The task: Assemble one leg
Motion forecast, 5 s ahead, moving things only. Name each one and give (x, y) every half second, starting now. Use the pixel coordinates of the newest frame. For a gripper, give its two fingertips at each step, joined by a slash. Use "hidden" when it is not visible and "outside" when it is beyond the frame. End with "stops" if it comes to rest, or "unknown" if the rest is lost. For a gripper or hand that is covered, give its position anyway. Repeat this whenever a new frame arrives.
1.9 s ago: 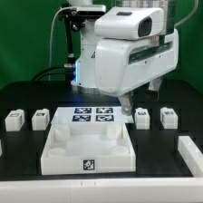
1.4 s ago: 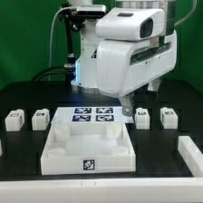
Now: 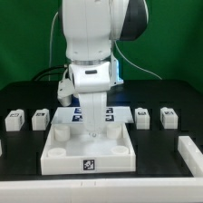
white square tabletop: (88, 149) (90, 150) (91, 151) (91, 151) (128, 157) (146, 160) stops
robot gripper: (94, 138)/(95, 118) (93, 136)/(93, 123) (92, 133)/(92, 128) (92, 133)/(92, 128) (126, 140)/(125, 134) (146, 142)/(144, 136) (145, 145)/(143, 137) (144, 153)/(139, 131) (145, 146)/(143, 124) (151, 119)/(164, 102) (154, 117)/(187, 105)

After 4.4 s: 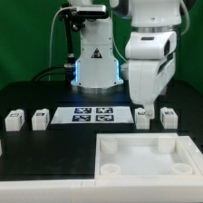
white table leg with tags: (169, 118) (169, 118) (169, 118) (169, 118) (169, 118) (169, 118) (169, 118) (171, 115) (170, 110) (162, 88) (163, 78)
robot gripper: (150, 119)/(160, 101) (154, 118)/(183, 105) (165, 114)/(200, 108) (163, 110)/(200, 107) (161, 113)/(197, 111) (158, 117)/(194, 116) (162, 121)/(185, 121) (163, 118)/(179, 117) (162, 113)/(178, 112) (153, 90)/(172, 88) (153, 77)/(175, 74)

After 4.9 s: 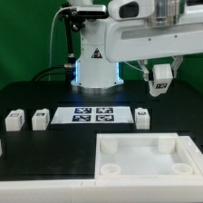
white table leg with tags: (161, 80) (173, 72) (177, 73) (181, 101) (184, 110) (186, 129) (188, 140) (183, 146) (181, 146) stops
robot gripper: (151, 80)/(172, 77) (161, 69)/(186, 63) (164, 68)/(189, 62) (169, 95)/(195, 90) (172, 103)/(198, 98) (174, 122)/(201, 116) (176, 133)/(201, 127) (171, 139)/(197, 133) (166, 143)/(200, 136) (163, 141)/(201, 133) (161, 138)/(201, 129)

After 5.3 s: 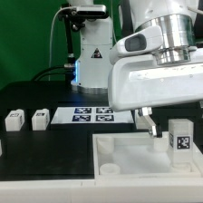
white square tabletop: (144, 160) (144, 160) (146, 157) (146, 157) (147, 157) (147, 159) (148, 161) stops
white table leg with tags: (181, 146) (181, 146) (184, 143) (182, 144) (181, 145) (183, 146) (188, 148) (187, 148) (186, 148) (186, 148) (185, 149)
robot gripper: (160, 136)/(201, 128) (168, 137)/(201, 126) (176, 141)/(193, 134) (171, 140)/(190, 138) (167, 140)/(186, 143) (167, 140)/(185, 147) (174, 138)/(190, 149) (170, 138)/(197, 146) (167, 139)/(201, 143) (169, 144)/(201, 144) (169, 143)/(194, 147)

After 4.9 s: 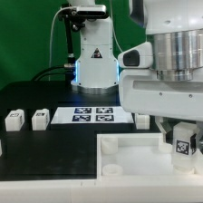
robot gripper: (170, 144)/(193, 147) (167, 142)/(197, 149) (165, 141)/(201, 151) (165, 141)/(201, 147) (168, 143)/(201, 140) (173, 143)/(195, 145) (173, 141)/(190, 150) (173, 137)/(197, 153) (166, 139)/(201, 147) (160, 143)/(201, 143) (166, 145)/(199, 147)

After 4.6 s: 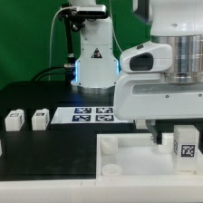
robot gripper: (159, 144)/(201, 142) (167, 146)/(198, 149) (176, 147)/(193, 155) (179, 144)/(196, 160) (178, 142)/(198, 161) (170, 144)/(201, 153) (166, 146)/(201, 147) (172, 146)/(195, 152) (177, 148)/(192, 158) (176, 144)/(194, 160) (175, 141)/(196, 161)

